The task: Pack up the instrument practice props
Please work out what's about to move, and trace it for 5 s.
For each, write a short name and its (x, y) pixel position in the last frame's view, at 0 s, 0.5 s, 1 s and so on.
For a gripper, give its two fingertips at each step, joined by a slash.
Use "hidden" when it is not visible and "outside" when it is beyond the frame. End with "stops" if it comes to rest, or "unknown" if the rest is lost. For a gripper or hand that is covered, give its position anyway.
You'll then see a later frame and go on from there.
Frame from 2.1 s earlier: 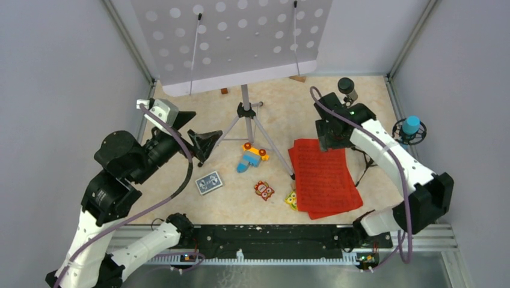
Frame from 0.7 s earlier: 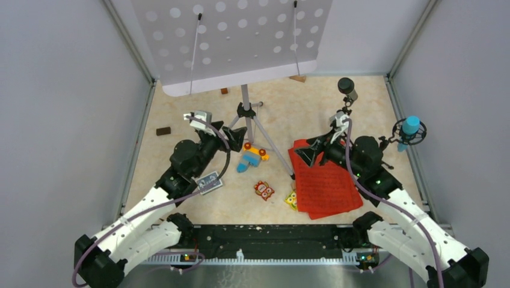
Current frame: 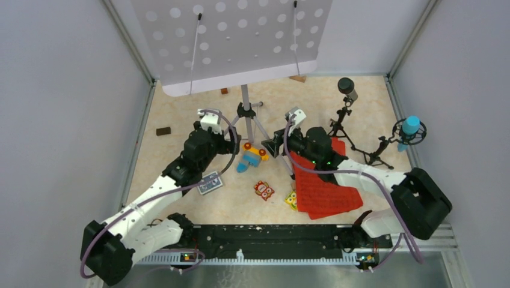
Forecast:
white perforated music stand: (234, 60) (234, 60) (232, 61) (206, 65) (203, 65) (203, 65) (204, 67) (213, 68) stops
blue patterned card deck: (209, 183) (209, 183) (209, 184) (213, 194) (214, 195) (214, 195) (216, 197) stops
robot's left gripper: (217, 132)/(240, 135) (226, 126)/(243, 132) (236, 130)/(238, 131) (223, 134)/(226, 134) (220, 133)/(223, 134) (220, 133)/(223, 134) (221, 131)/(224, 131) (220, 133)/(239, 135) (189, 141)/(213, 138) (173, 146)/(198, 140) (173, 147)/(198, 142)
robot's right gripper: (262, 141)/(273, 133) (256, 131)/(264, 125) (253, 126)/(256, 124) (237, 118)/(244, 111) (255, 116)/(265, 105) (255, 126)/(255, 126) (239, 124)/(239, 124) (244, 123)/(244, 123) (232, 120)/(242, 117) (214, 114)/(230, 111) (211, 112)/(222, 108)

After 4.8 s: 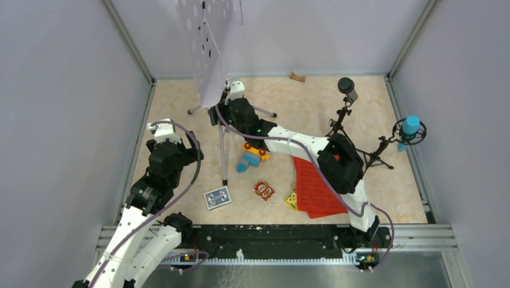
white perforated music stand: (213, 68) (214, 67) (220, 63) (227, 59) (227, 59) (225, 52) (223, 47) (222, 46) (222, 46) (226, 46) (229, 47)
blue and yellow toy car: (252, 158) (252, 158) (254, 154) (256, 151) (256, 151) (258, 145) stops
small reddish-brown block: (224, 91) hidden hidden hidden hidden hidden (214, 91) (212, 94) hidden hidden hidden
robot's left gripper: (173, 147)/(198, 142) (173, 147)/(198, 142) (174, 147)/(199, 142) (179, 147)/(204, 145) (181, 147)/(206, 145) (183, 146)/(208, 145) (190, 139)/(215, 141) (202, 119)/(225, 124) (209, 115)/(226, 120) (216, 118)/(229, 122) (218, 125)/(235, 130)
robot's right gripper: (209, 112)/(223, 108) (211, 112)/(221, 107) (212, 114)/(218, 105) (218, 115)/(223, 103) (217, 113)/(225, 104) (223, 106)/(223, 104) (227, 104)/(228, 98) (239, 108)/(245, 96) (254, 112)/(263, 107) (262, 119)/(271, 118) (264, 121)/(270, 122)

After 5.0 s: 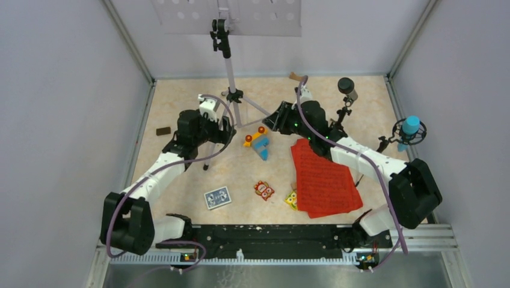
robot's left gripper: (218, 125)/(235, 131) (226, 130)/(237, 133) (234, 137)/(247, 142) (235, 136)/(247, 141) (233, 134)/(243, 139) (235, 135)/(238, 136) stops
robot's right gripper: (264, 121)/(270, 122) (250, 116)/(256, 118) (255, 115)/(261, 116) (261, 108)/(264, 113) (254, 98)/(255, 109) (251, 100)/(251, 110) (248, 101)/(248, 107) (247, 100)/(247, 103) stops

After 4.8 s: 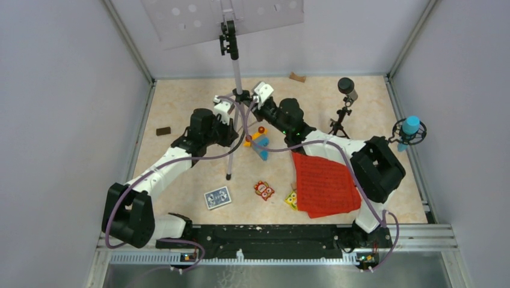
robot's right gripper: (244, 101)/(244, 101) (244, 103)/(244, 102) (242, 109)/(242, 105) (243, 104)/(252, 94) (266, 89)/(271, 90) (254, 97)/(257, 103) (250, 96)/(252, 102) (248, 100)/(249, 103) (248, 101)/(248, 102) (246, 102)/(247, 102) (249, 106)/(250, 105)

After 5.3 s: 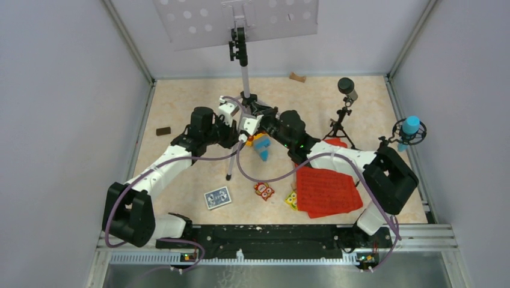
robot's right gripper: (249, 107)/(250, 106) (237, 122)/(242, 109) (246, 120)/(258, 107) (258, 108)/(270, 102) (263, 97)/(269, 101) (256, 101)/(260, 108) (253, 102)/(254, 103) (252, 102)/(252, 102) (250, 103)/(251, 103) (250, 108)/(257, 101) (270, 109)/(280, 99)

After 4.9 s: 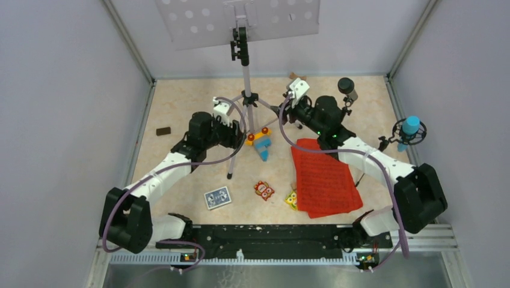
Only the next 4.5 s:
white perforated music stand: (242, 52) (242, 52) (243, 51) (249, 49) (254, 47) (246, 49) (241, 54) (251, 57) (252, 57) (229, 52)
blue and yellow toy car: (260, 143) (260, 143) (261, 143) (261, 144) (261, 146) (262, 149) stops
robot's left gripper: (235, 131)/(246, 136) (237, 126)/(247, 129) (246, 130)/(248, 131) (244, 125)/(246, 126) (244, 118)/(247, 119) (241, 126)/(244, 127) (241, 128)/(244, 129) (243, 129)/(247, 132) (241, 131)/(247, 135) (245, 123)/(248, 124)
robot's right gripper: (271, 106)/(281, 96) (262, 114)/(270, 103) (261, 104)/(262, 102) (259, 103)/(261, 101) (258, 102)/(260, 100) (252, 109)/(253, 107) (254, 114)/(255, 112) (259, 126)/(264, 119) (261, 127)/(269, 117) (260, 122)/(263, 118)

